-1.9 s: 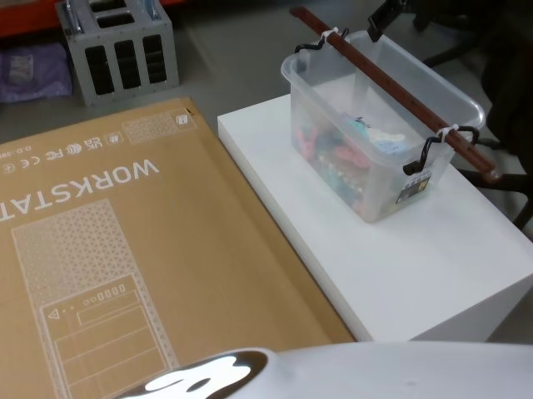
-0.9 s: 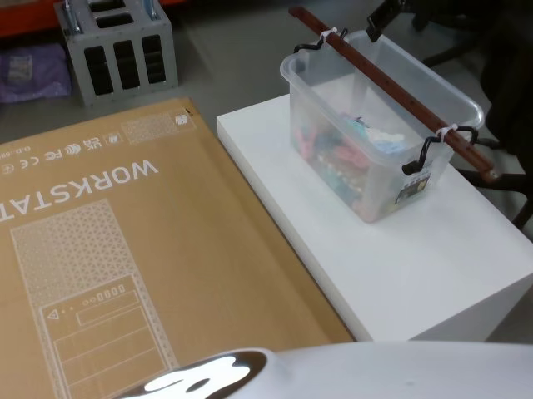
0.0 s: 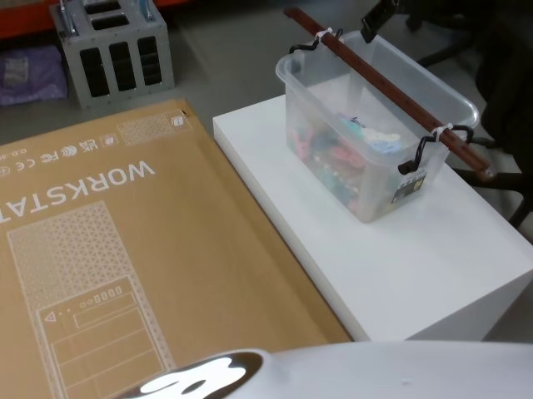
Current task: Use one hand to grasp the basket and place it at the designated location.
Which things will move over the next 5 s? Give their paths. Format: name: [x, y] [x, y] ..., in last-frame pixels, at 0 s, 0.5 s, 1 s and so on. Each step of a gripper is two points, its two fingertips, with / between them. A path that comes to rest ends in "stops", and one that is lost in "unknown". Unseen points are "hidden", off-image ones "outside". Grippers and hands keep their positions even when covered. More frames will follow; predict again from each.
clear plastic basket with brown handle: [377, 121] [377, 121] [377, 121] [377, 121] [377, 121] [377, 121] [381, 120] [382, 102] [362, 83] [338, 66] [310, 56]
black two-finger gripper: [367, 39]/[412, 27] [363, 55]/[407, 42] [361, 75]/[404, 62] [360, 91]/[402, 76] [360, 101]/[399, 86] [367, 96]/[393, 86] [377, 92]/[392, 84] [383, 70]/[395, 63] [367, 47]/[379, 40] [346, 25]/[358, 18] [320, 12]/[332, 4]

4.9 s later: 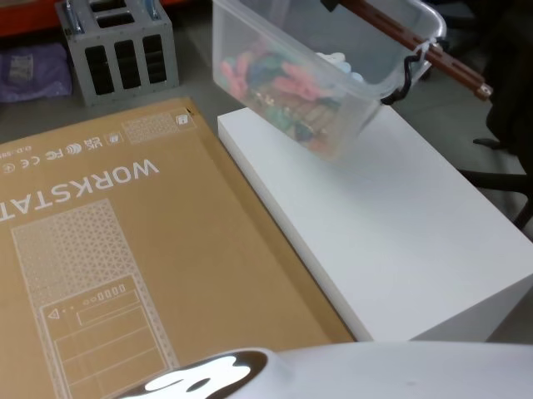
clear plastic basket with brown handle: [319, 52] [272, 71] [225, 89] [185, 119] [180, 191] [164, 229] [160, 246] [157, 262] [153, 278] [154, 283] [155, 287]
black two-finger gripper: [329, 7]/[341, 0] [285, 28]/[295, 18] [241, 49]/[250, 36] [204, 92]/[209, 75] [196, 165]/[194, 147] [178, 207]/[174, 189] [174, 226]/[169, 207] [169, 245]/[165, 226] [165, 263]/[160, 244] [167, 269]/[162, 249] [169, 273]/[163, 254]

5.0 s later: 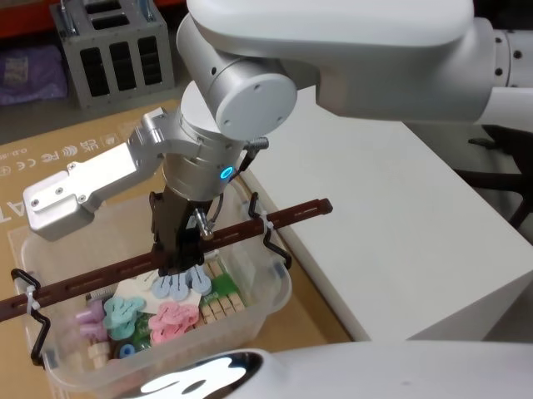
black two-finger gripper: [169, 273]/[163, 254] [169, 268]/[154, 227] [168, 257]/[147, 198] [166, 229]/[146, 166] [169, 218]/[150, 154] [173, 207]/[153, 142] [171, 224]/[151, 159] [174, 247]/[151, 184] [173, 264]/[152, 204] [176, 276]/[157, 216] [178, 278]/[160, 223]

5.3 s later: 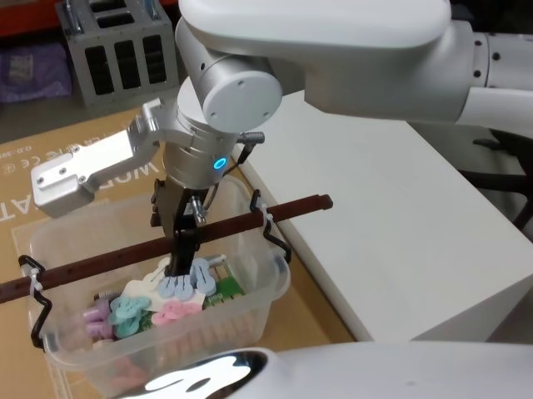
clear plastic basket with brown handle: [157, 287] [157, 281] [155, 267] [151, 242] [161, 171] [202, 99] [260, 58] [318, 43] [356, 51] [374, 78] [379, 109]
black two-finger gripper: [176, 273]/[160, 224] [171, 262]/[161, 231] [167, 244]/[163, 224] [163, 216]/[164, 197] [176, 142]/[183, 124] [217, 66]/[226, 52] [273, 17]/[284, 7] [324, 4]/[337, 1] [358, 16]/[371, 10] [373, 45]/[386, 36] [377, 76]/[390, 68]

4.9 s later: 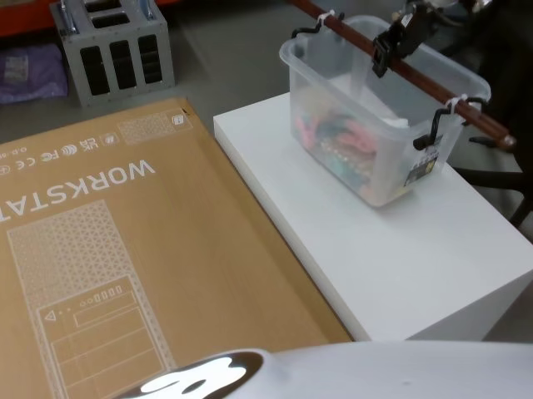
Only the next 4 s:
clear plastic basket with brown handle: [380, 106] [376, 121] stops
black two-finger gripper: [378, 73]/[391, 65] [375, 87]/[387, 80] [376, 95]/[388, 88] [366, 88]/[387, 80] [362, 63]/[401, 52] [365, 48]/[412, 36] stops

